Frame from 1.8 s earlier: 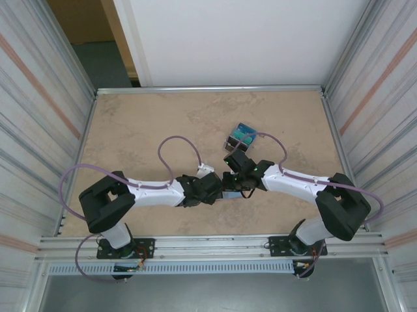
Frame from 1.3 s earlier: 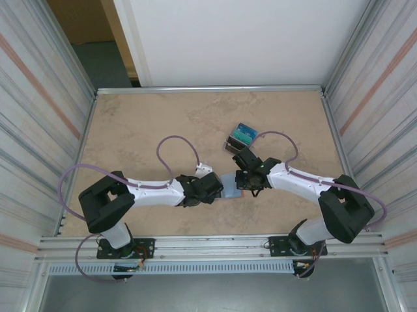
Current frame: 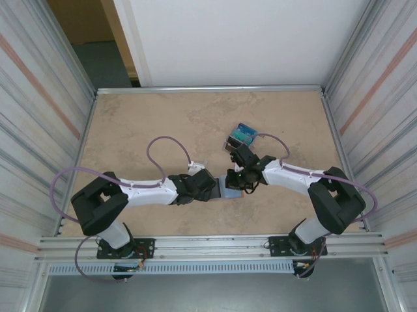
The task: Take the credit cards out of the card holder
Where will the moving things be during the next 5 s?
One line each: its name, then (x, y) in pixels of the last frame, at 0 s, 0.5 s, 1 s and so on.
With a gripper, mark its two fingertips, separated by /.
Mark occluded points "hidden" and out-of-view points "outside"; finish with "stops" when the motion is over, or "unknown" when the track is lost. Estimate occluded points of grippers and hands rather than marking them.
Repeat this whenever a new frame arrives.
black credit card: (214, 189) (216, 189) (217, 189) (217, 189) (217, 189) (217, 189) (216, 188) (214, 188) (217, 187) (220, 186) (223, 185)
robot's right gripper: (226, 184)/(227, 184) (235, 187)/(236, 187) (229, 181)/(232, 182) (220, 183)/(224, 183) (219, 184)/(222, 185) (219, 183)/(222, 184) (219, 184)/(220, 184) (218, 183)/(218, 183) (221, 182)/(221, 182) (224, 181)/(224, 181) (228, 180)/(228, 180)

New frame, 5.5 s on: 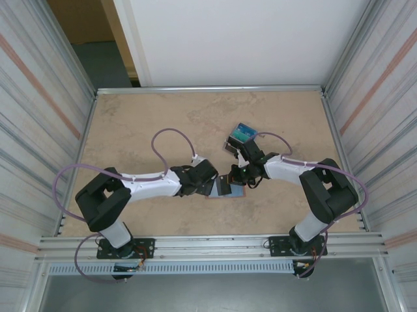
pink card holder with blue sleeves: (225, 186) (225, 186) (225, 186) (225, 186) (225, 186) (225, 186) (222, 186) (218, 185) stops
black credit card: (223, 185) (223, 185) (225, 185) (224, 185) (222, 185) (224, 184) (231, 178) (236, 167) (241, 156) (242, 147) (244, 138)
robot's left gripper: (185, 173)/(207, 180) (194, 171)/(215, 179) (194, 172)/(215, 180) (194, 172)/(215, 180) (195, 172)/(215, 180) (194, 173)/(215, 180) (190, 171)/(211, 179) (182, 166)/(203, 174) (176, 166)/(199, 173) (172, 171)/(195, 177) (172, 171)/(195, 176)
robot's right gripper: (229, 180)/(229, 180) (229, 180)/(229, 180) (229, 180)/(230, 180) (228, 178)/(228, 178) (223, 180)/(226, 180) (224, 181)/(225, 181) (234, 175)/(234, 175) (240, 165)/(240, 165) (241, 148)/(241, 148) (242, 138)/(242, 138) (244, 134)/(244, 133)

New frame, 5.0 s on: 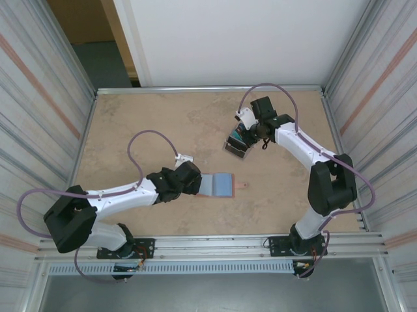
black credit card: (244, 138) (240, 138) (238, 140) (238, 142) stops
robot's left gripper: (172, 171)/(195, 176) (172, 171)/(195, 176) (172, 171)/(195, 176) (172, 171)/(195, 176) (172, 171)/(195, 176) (172, 171)/(195, 177) (174, 171)/(197, 177) (176, 172)/(199, 178) (173, 175)/(195, 182) (151, 166)/(175, 168) (107, 160)/(133, 152)
robot's right gripper: (244, 134)/(244, 133) (241, 135)/(241, 135) (240, 138)/(240, 138) (240, 140)/(240, 140) (238, 141)/(239, 141) (237, 143)/(239, 141) (239, 142)/(246, 137) (245, 150)/(266, 141) (267, 159)/(291, 158) (281, 163)/(306, 166) (287, 155)/(312, 160)

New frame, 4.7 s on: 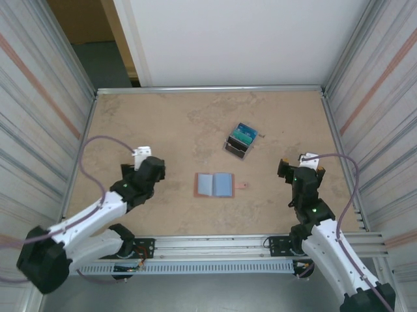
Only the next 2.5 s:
robot's left gripper: (130, 162)/(155, 159) (102, 163)/(127, 155) (118, 155)/(142, 153) (122, 139)/(144, 139) (125, 143)/(147, 143) (125, 143)/(147, 144)
robot's right gripper: (288, 158)/(313, 164) (285, 155)/(310, 159) (289, 145)/(313, 150) (284, 146)/(307, 151) (286, 144)/(308, 149) (284, 140)/(306, 145)

